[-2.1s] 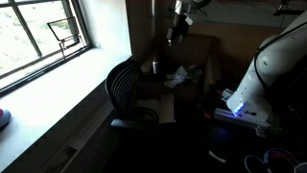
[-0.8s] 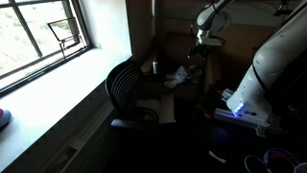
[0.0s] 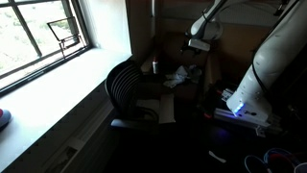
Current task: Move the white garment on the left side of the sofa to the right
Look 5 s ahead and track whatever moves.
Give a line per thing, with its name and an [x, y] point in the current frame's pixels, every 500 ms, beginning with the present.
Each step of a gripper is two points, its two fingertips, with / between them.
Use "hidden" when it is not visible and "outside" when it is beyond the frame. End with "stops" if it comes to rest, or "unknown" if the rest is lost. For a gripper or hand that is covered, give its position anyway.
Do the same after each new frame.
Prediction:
black robot gripper: [181, 54]/[194, 57] [185, 59]/[198, 63] [185, 58]/[197, 64] [183, 62]/[195, 68] [181, 65]/[193, 72] [179, 69]/[190, 76] [176, 75]/[186, 82] [176, 78]/[186, 84] [174, 78]/[183, 85] [172, 78]/[180, 85] [170, 77]/[179, 84]

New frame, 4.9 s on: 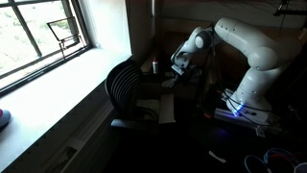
white garment: [174, 78] [174, 78] [174, 78] [174, 78] [174, 78] [172, 74] [172, 64] [176, 52] [190, 53] [198, 69] [200, 80]
black robot gripper: [169, 77]/[178, 84] [171, 77]/[180, 84] [171, 79]/[179, 85] [173, 81]/[176, 83] [174, 82]/[175, 83] [173, 74]/[174, 74] [174, 56]/[175, 57] [179, 41]/[180, 42] [192, 39]/[194, 40] [201, 56]/[203, 57] [203, 70]/[205, 71]

